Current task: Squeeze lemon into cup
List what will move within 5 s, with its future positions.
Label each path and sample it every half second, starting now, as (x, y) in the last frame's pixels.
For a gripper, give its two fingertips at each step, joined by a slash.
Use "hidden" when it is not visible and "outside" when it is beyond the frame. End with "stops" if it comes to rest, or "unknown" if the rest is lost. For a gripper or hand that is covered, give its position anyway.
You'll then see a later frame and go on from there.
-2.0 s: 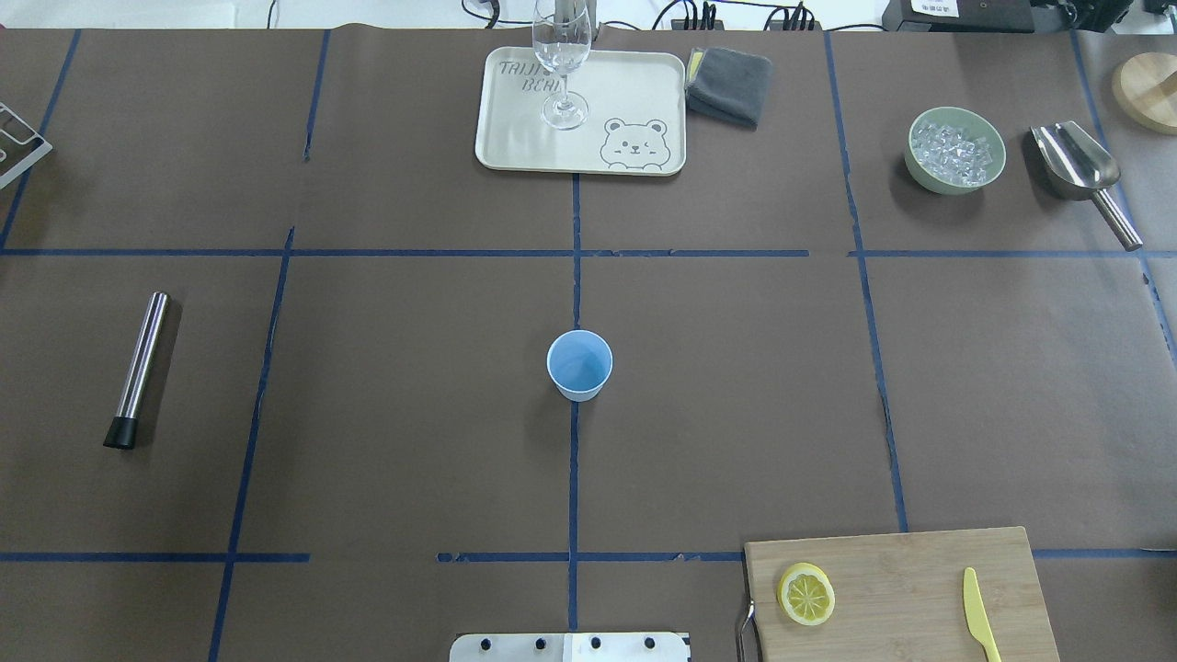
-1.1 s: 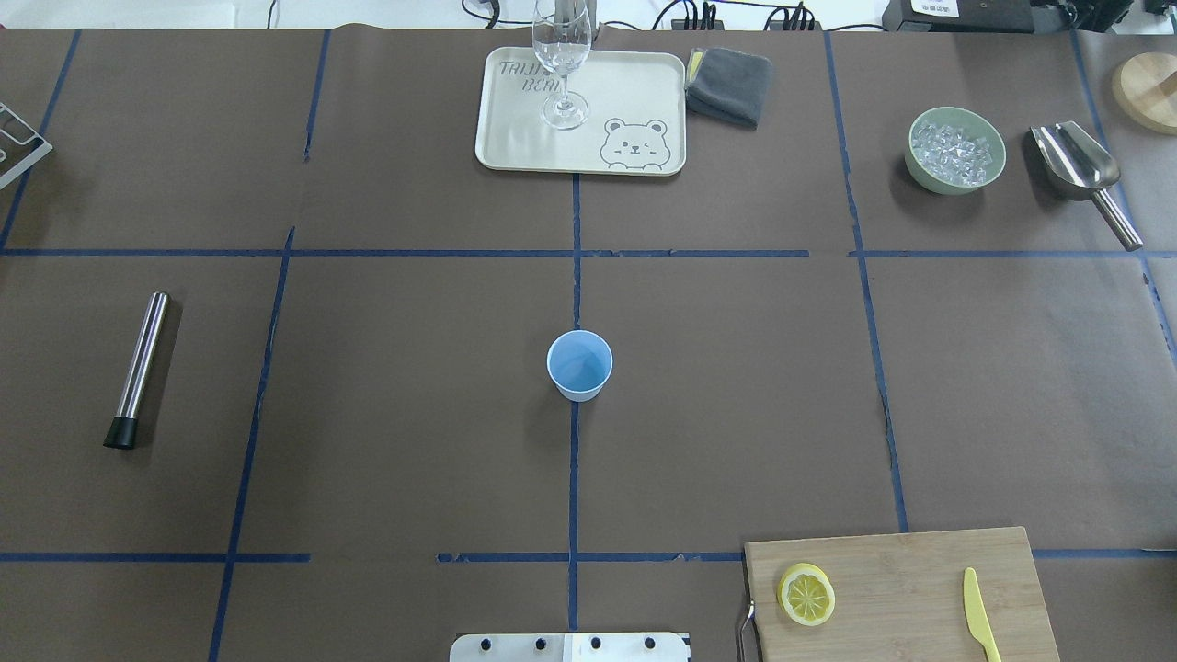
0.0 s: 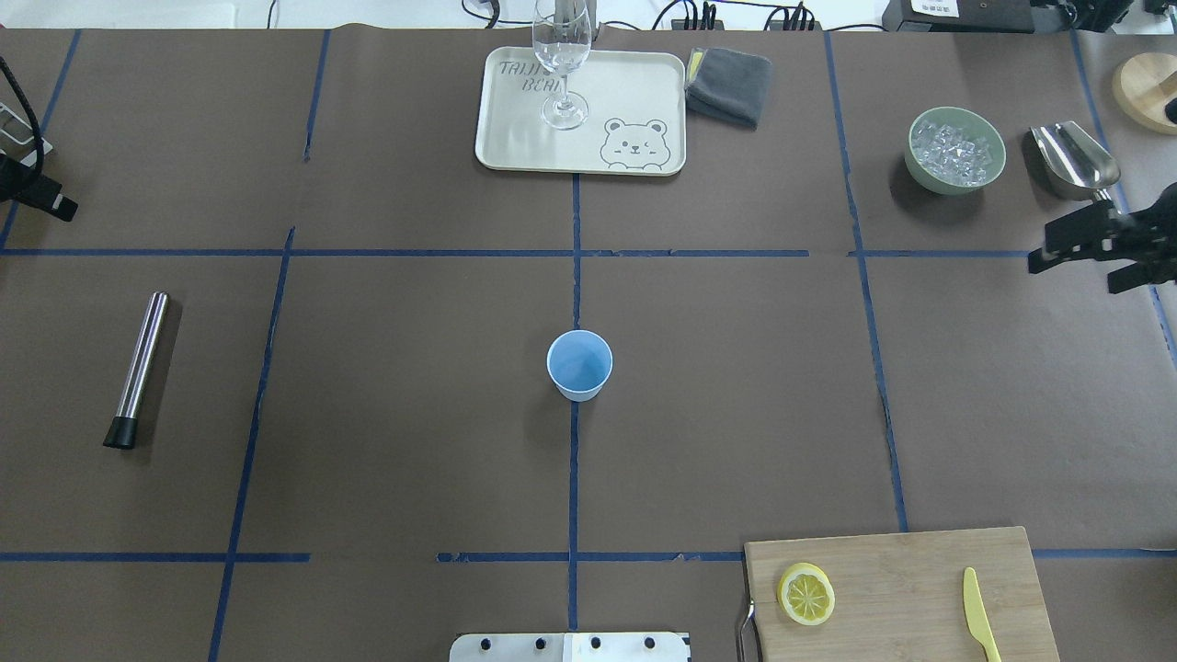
robot's left gripper: outside/(67, 211) (19, 200)/(85, 219) (24, 201)/(88, 220) (34, 207)/(97, 226) stops
robot's right gripper: (1071, 253)/(1144, 268) (930, 326)/(1008, 344) (847, 436)/(921, 451) (793, 542)/(868, 547) (777, 566)/(850, 569) (775, 582)/(847, 583) (770, 588)/(843, 588) (764, 589)/(838, 588) (766, 589)/(838, 589) (775, 586)/(826, 586) (779, 571)/(824, 572)

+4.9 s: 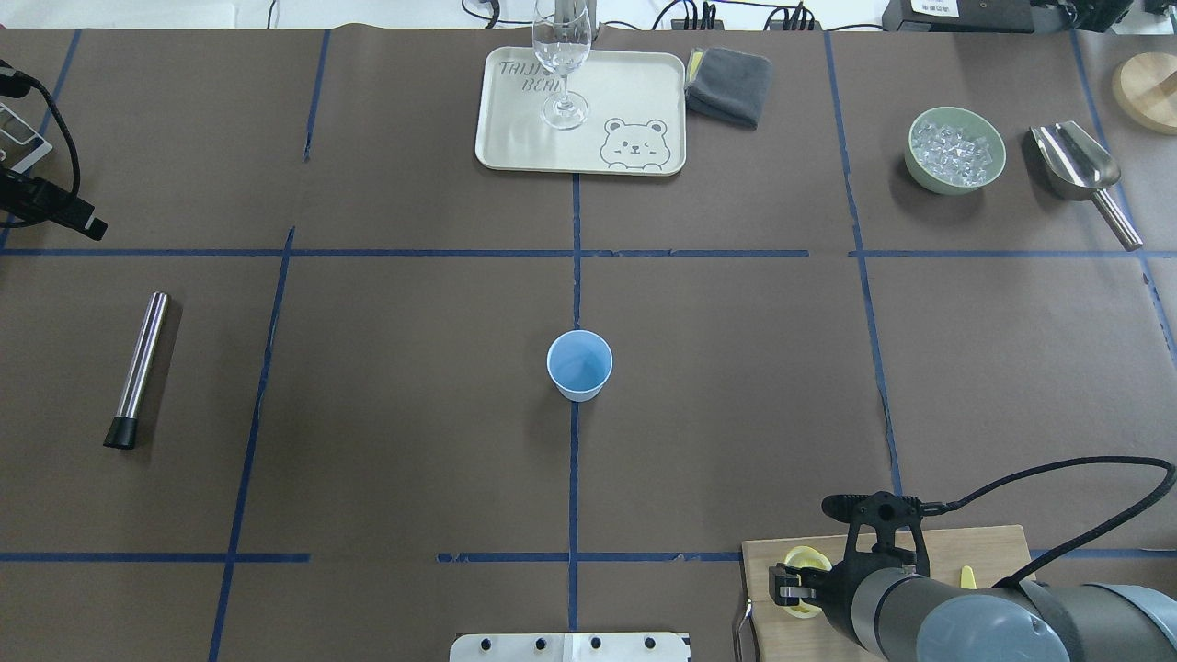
lemon slice: (806, 579) (803, 570) (800, 555) (787, 528) (734, 477) (646, 391) (598, 349) (583, 342) (580, 345) (579, 364) (579, 373)
robot's right gripper: (778, 574)/(824, 575) (782, 566)/(816, 566) (779, 558)/(807, 559) (781, 531)/(807, 534) (732, 474)/(758, 479) (640, 392)/(667, 398) (590, 341)/(618, 346) (567, 332)/(593, 336) (558, 334)/(590, 339) (551, 339)/(595, 346) (537, 336)/(611, 348)

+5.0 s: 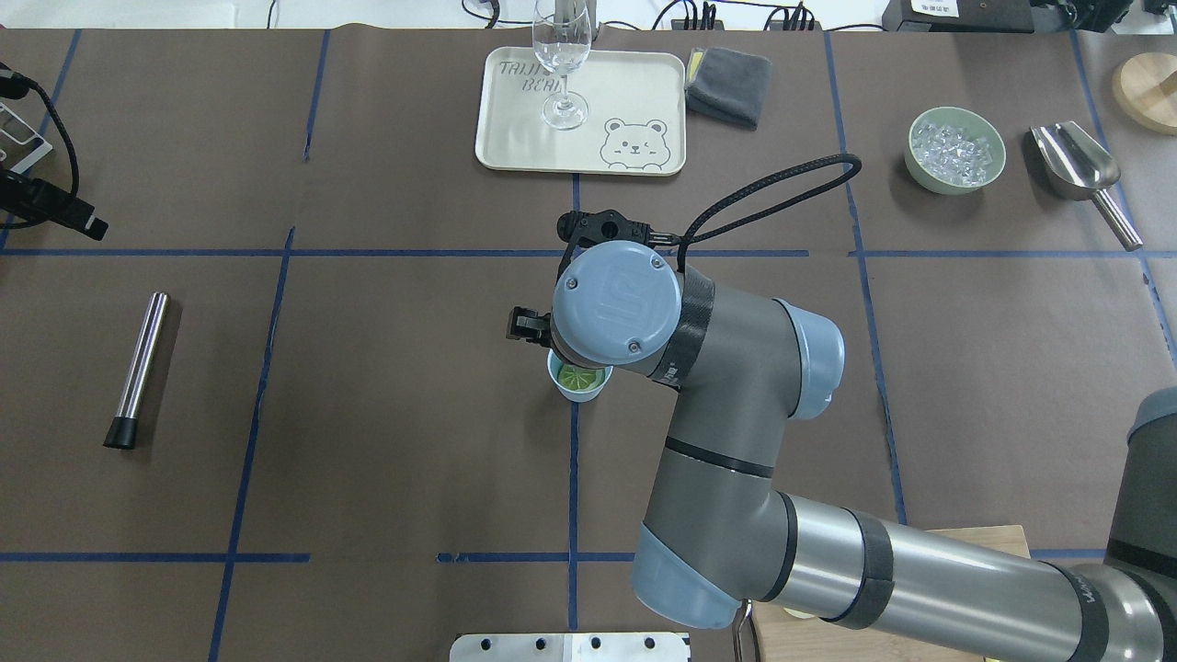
steel muddler with black tip: (138, 370) (138, 370) (138, 370) (138, 370) (138, 370) (138, 370) (145, 349) (162, 298) (180, 247) (245, 134) (289, 95)
robot's left gripper: (37, 213)/(99, 231) (49, 221)/(112, 236) (85, 276)/(149, 283) (116, 322)/(181, 325) (116, 325)/(182, 329) (120, 328)/(185, 331) (141, 334)/(172, 336) (152, 314)/(172, 315) (179, 210)/(200, 214) (240, 89)/(264, 96) (287, 46)/(313, 55)
robot's right gripper: (537, 336)/(611, 347) (583, 305)/(659, 315) (711, 222)/(789, 226) (881, 148)/(958, 143) (984, 129)/(1060, 125) (1021, 131)/(1098, 128) (1023, 131)/(1100, 127) (1027, 130)/(1103, 126) (1082, 153)/(1159, 154) (1157, 220)/outside outside

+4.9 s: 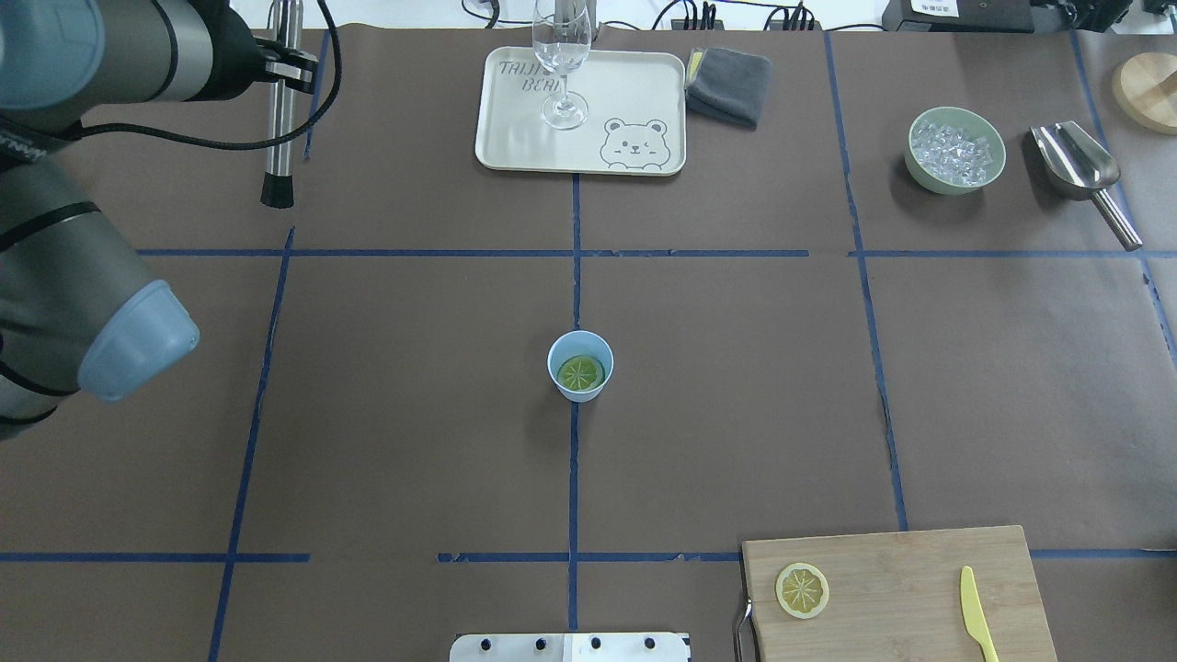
steel muddler with black tip: (283, 97) (314, 88) (380, 98) (445, 150) (498, 221) (517, 258) (535, 280) (557, 300) (567, 312) (571, 320) (573, 327)
robot's left gripper: (279, 51)/(305, 60) (312, 28)/(339, 35) (367, 29)/(393, 35) (435, 101)/(462, 104) (477, 181)/(505, 183) (511, 233)/(539, 237) (548, 256)/(576, 263) (545, 268)/(572, 275) (551, 275)/(576, 281) (558, 280)/(583, 286) (560, 287)/(584, 293)

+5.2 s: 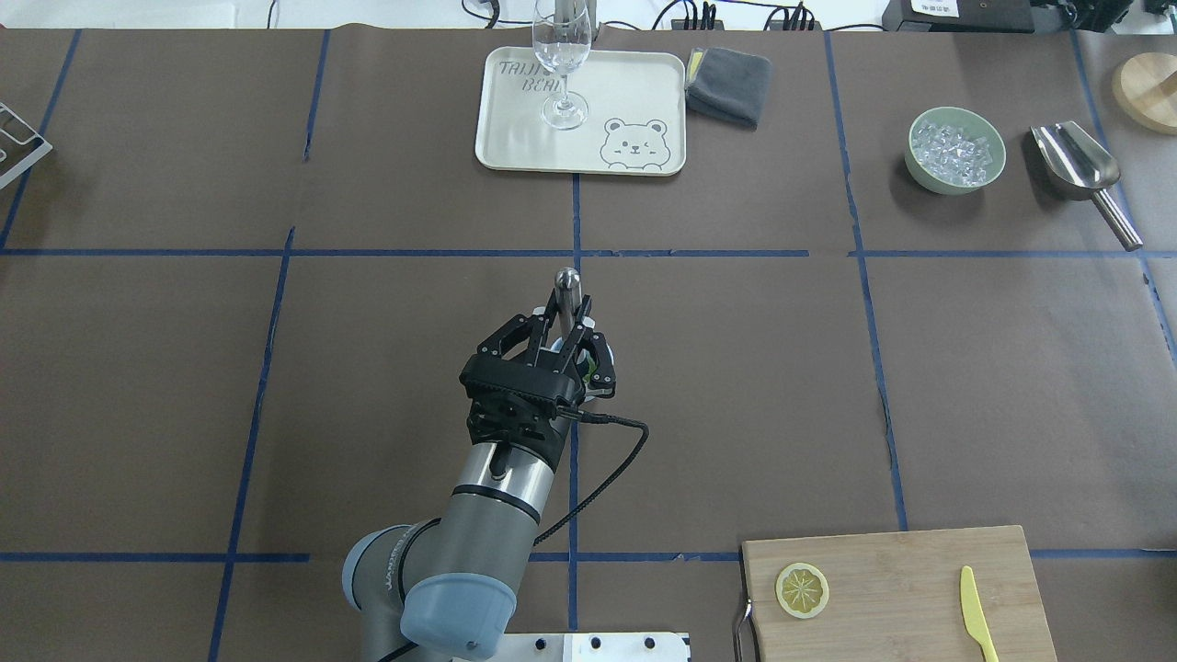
steel muddler with black tip: (574, 329) (574, 332) (576, 332) (586, 309) (579, 270) (500, 221) (438, 232) (378, 246) (328, 264) (290, 287) (169, 283)
robot's left gripper: (561, 290)/(585, 296) (561, 297)/(585, 303) (566, 293)/(590, 299) (576, 272)/(603, 280) (572, 227)/(601, 239) (494, 178)/(519, 196) (414, 189)/(435, 209) (359, 200)/(381, 219) (337, 224)/(358, 240) (278, 240)/(299, 253) (168, 238)/(191, 245)

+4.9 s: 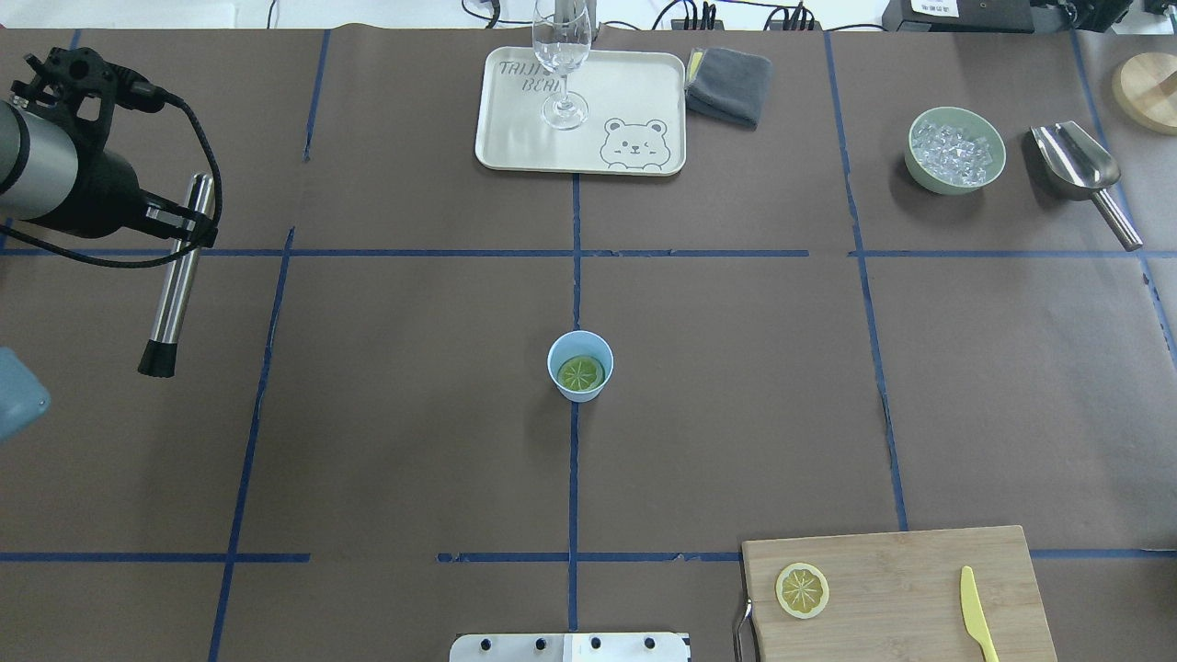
steel muddler with black tip: (178, 276) (131, 310) (108, 334) (124, 355) (145, 376) (136, 381) stops
robot's left gripper: (186, 231)/(209, 238) (122, 275)/(147, 279) (105, 294)/(130, 297) (129, 321)/(153, 325) (148, 339)/(171, 342) (137, 342)/(160, 346) (116, 335)/(177, 344) (72, 262)/(153, 276) outside outside outside

